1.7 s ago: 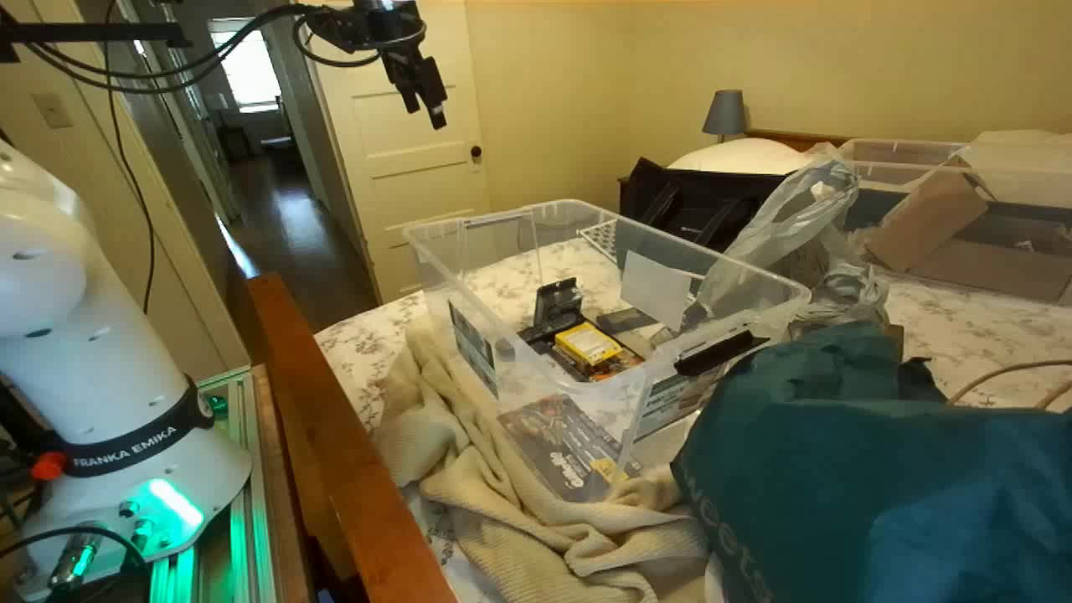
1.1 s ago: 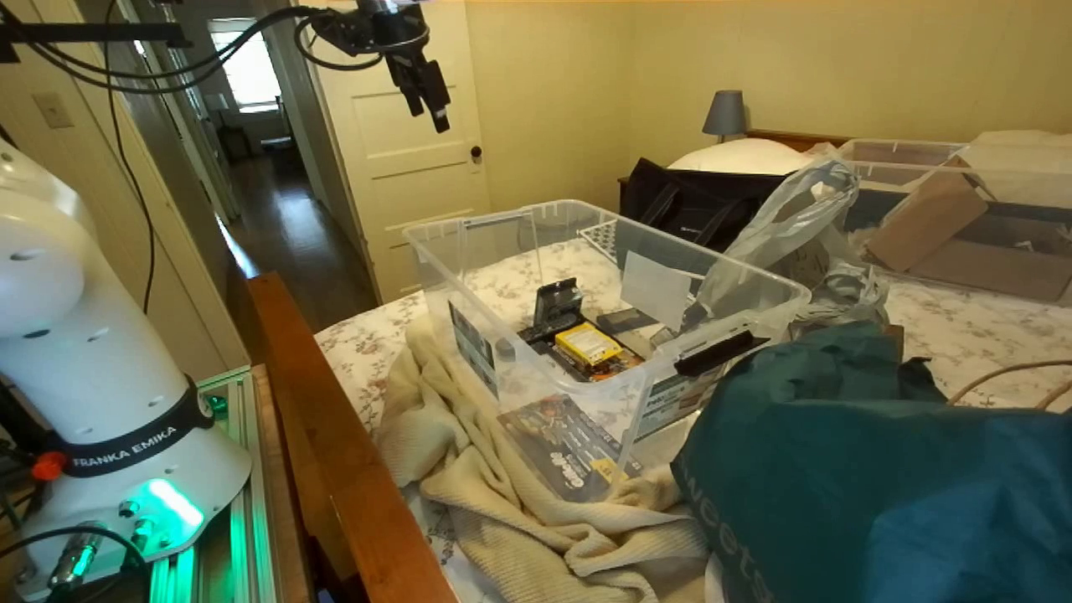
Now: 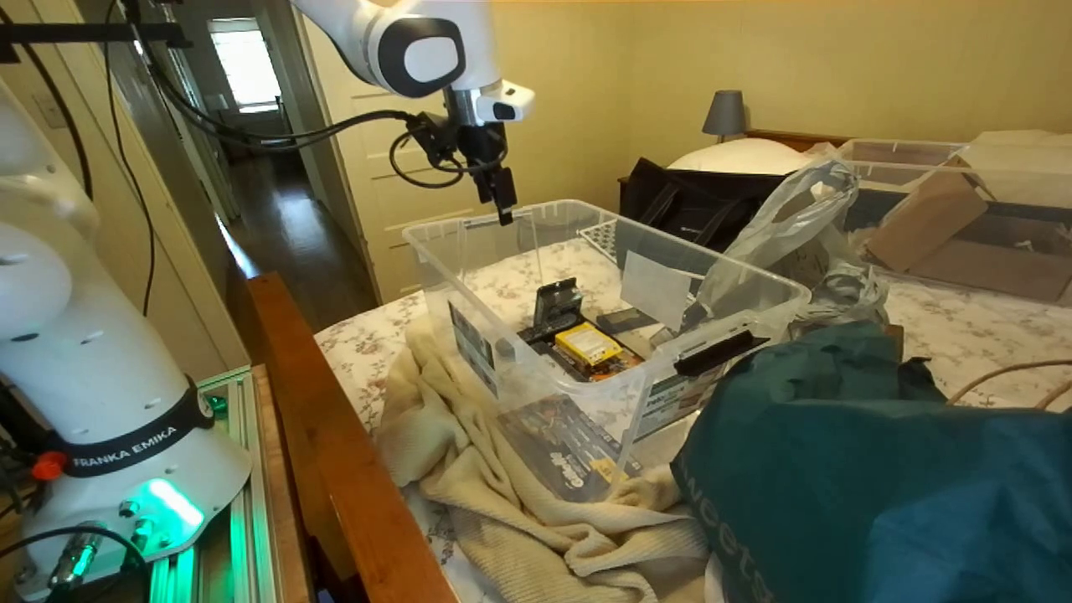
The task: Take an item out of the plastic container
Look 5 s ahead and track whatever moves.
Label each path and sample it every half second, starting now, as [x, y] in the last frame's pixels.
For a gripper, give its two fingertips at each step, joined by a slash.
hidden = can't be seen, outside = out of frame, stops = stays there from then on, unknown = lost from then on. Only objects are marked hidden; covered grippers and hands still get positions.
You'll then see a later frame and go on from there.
gripper: [507, 223]/[488, 203] [518, 243]/[500, 222] [520, 255]/[503, 233] [533, 282]/[519, 256] [543, 300]/[529, 272] [547, 314]/[534, 287] [547, 320]/[535, 293] [545, 325]/[534, 298] [542, 333]/[532, 306] stops

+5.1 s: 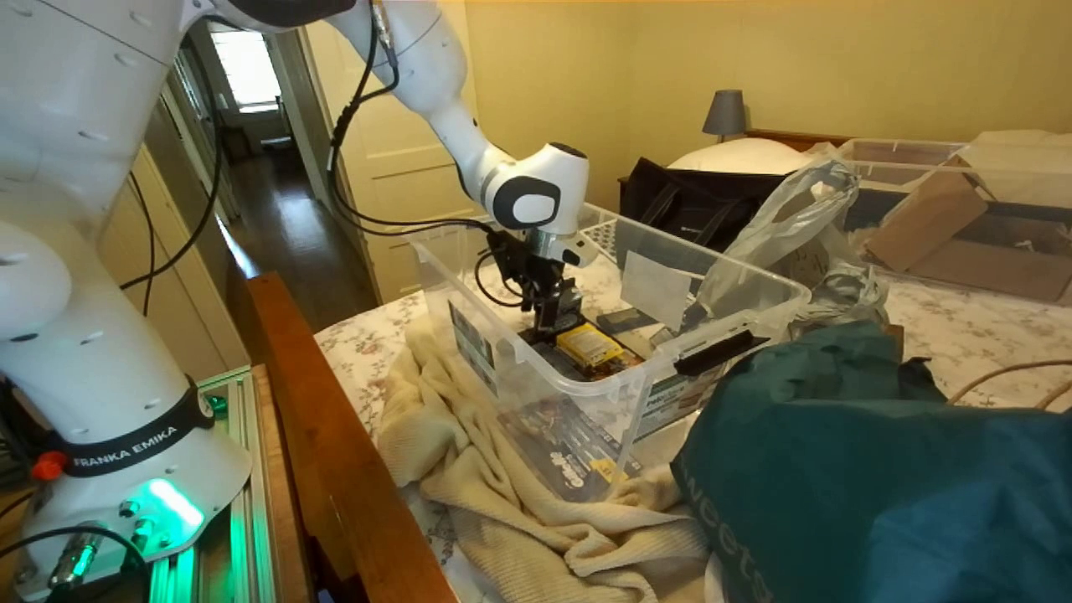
small yellow box: [588, 345] [589, 347] [593, 348] [595, 349] [595, 349] [596, 350] [597, 351] [599, 353] [601, 355] stops
gripper: [538, 338]/[526, 313] [542, 342]/[534, 323] [543, 339]/[538, 328] [547, 334]/[543, 323] [547, 316]/[544, 304] [542, 308]/[539, 293] [546, 319]/[542, 294] [554, 329]/[549, 305] [556, 336]/[551, 312] [547, 340]/[545, 320] [541, 340]/[541, 324]

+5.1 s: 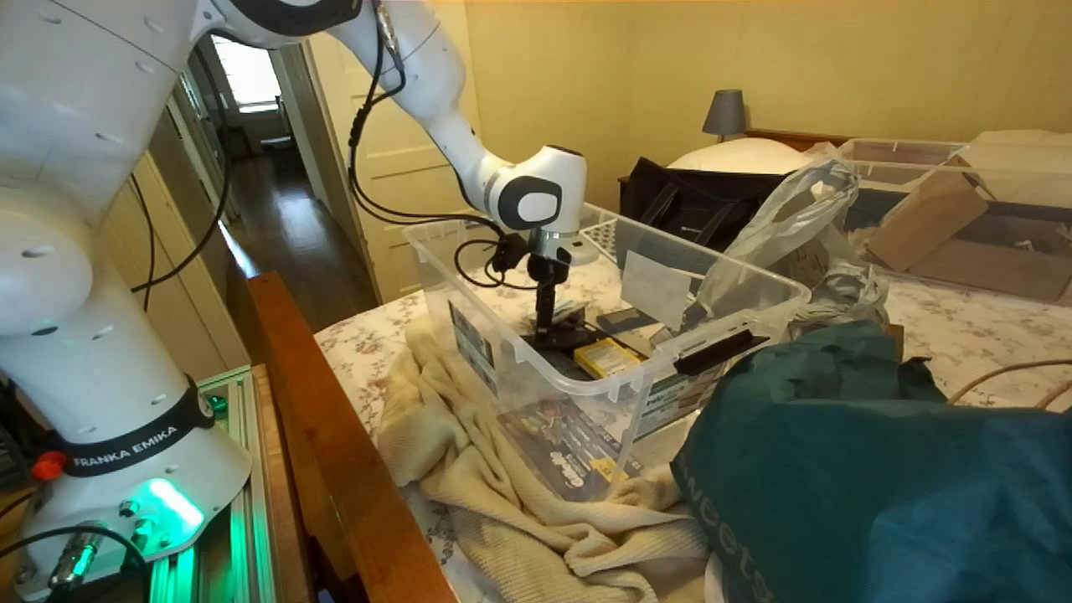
gripper: [541, 341]/[541, 323] [541, 343]/[543, 322] [540, 348]/[546, 327] [540, 351]/[550, 329] [544, 351]/[556, 328] [541, 352]/[555, 330] [538, 356]/[553, 333] [537, 357]/[550, 334] [535, 362]/[548, 339] stops

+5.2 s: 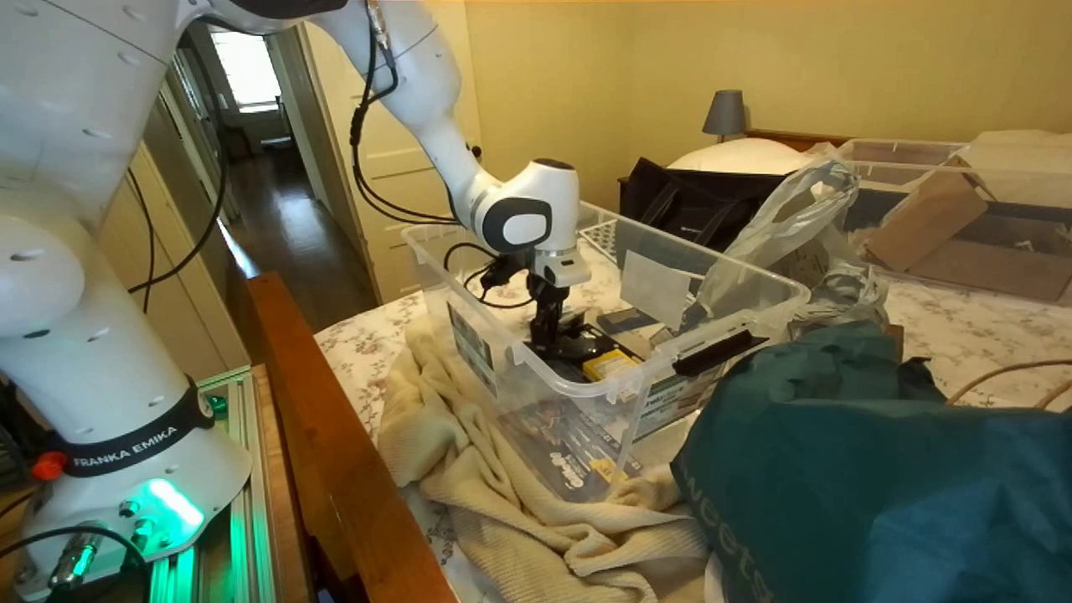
black remote control: [569, 348] [568, 347] [568, 347] [568, 347] [569, 349] [569, 351] [559, 340] [551, 320] [552, 289] [561, 245] [569, 266]
gripper: [543, 357]/[550, 344] [546, 347]/[552, 333] [543, 346]/[553, 326] [538, 356]/[551, 332] [537, 368]/[549, 345] [541, 367]/[549, 353] [542, 356]/[549, 342] [534, 332]/[541, 319] [540, 301]/[545, 290] [551, 253]/[551, 247] [578, 214]/[573, 212]

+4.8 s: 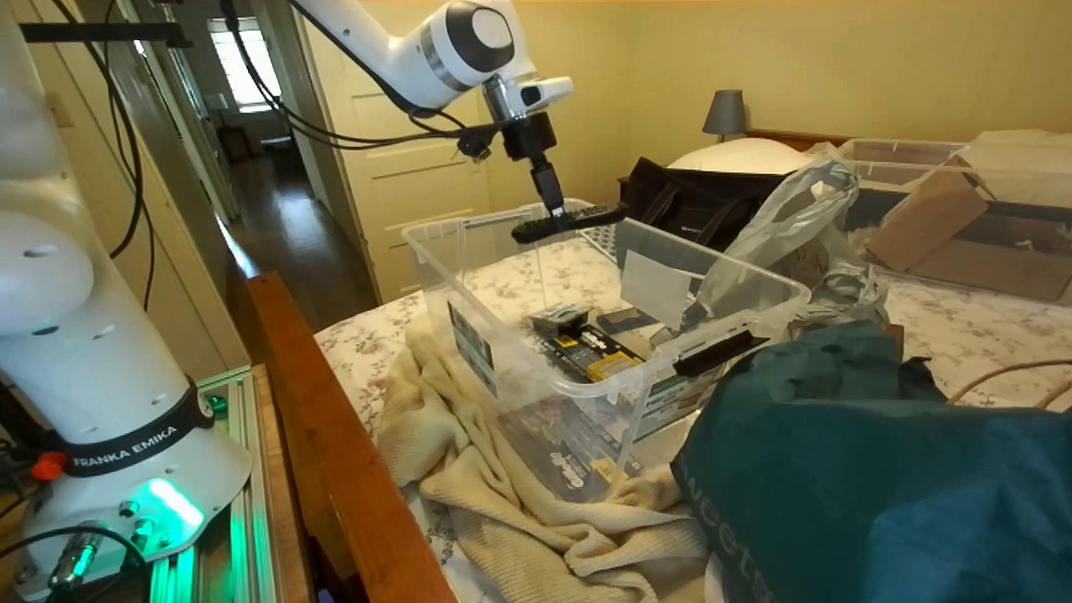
black remote control: [569, 223] [568, 331] [574, 360] stops
small yellow box: [615, 370] [615, 373] [612, 467] stops
gripper: [565, 230]/[562, 227] [594, 194]/[586, 194] [592, 206]/[581, 205] [559, 242]/[550, 230] [542, 273]/[539, 253] [542, 293]/[542, 270] [553, 322]/[566, 299] [550, 352]/[571, 332] [546, 364]/[570, 346] [557, 366]/[582, 346] [590, 376]/[613, 354]

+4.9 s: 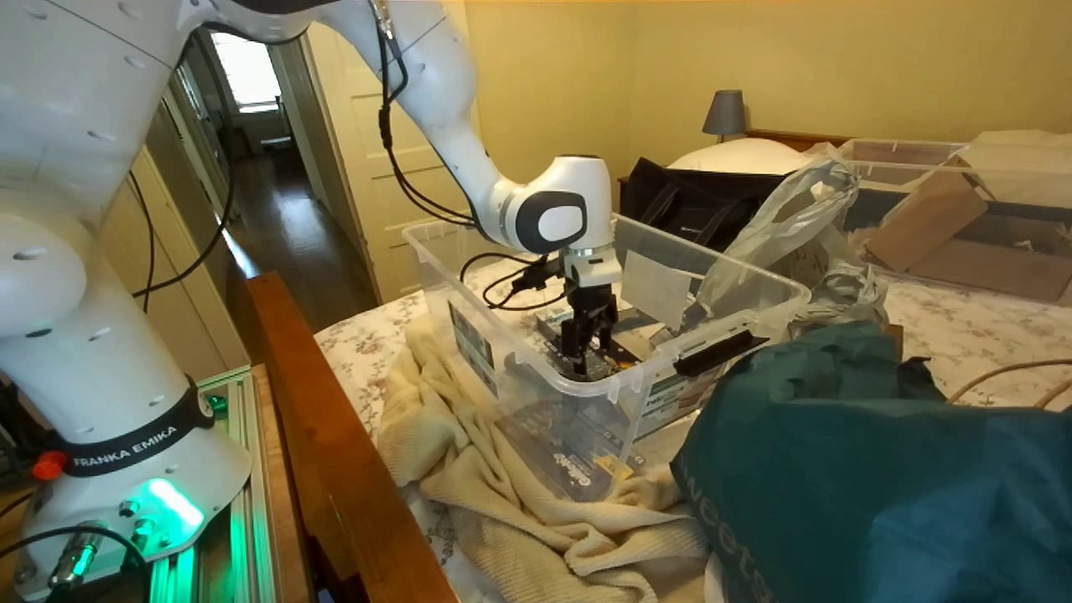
gripper: [582, 373]/[605, 351] [599, 379]/[621, 356] [598, 379]/[620, 355] [605, 384]/[626, 361] [632, 396]/[644, 370] [652, 398]/[645, 370] [663, 394]/[638, 366] [662, 391]/[633, 364] [659, 392]/[632, 369] [655, 398]/[630, 382] [646, 400]/[635, 394]

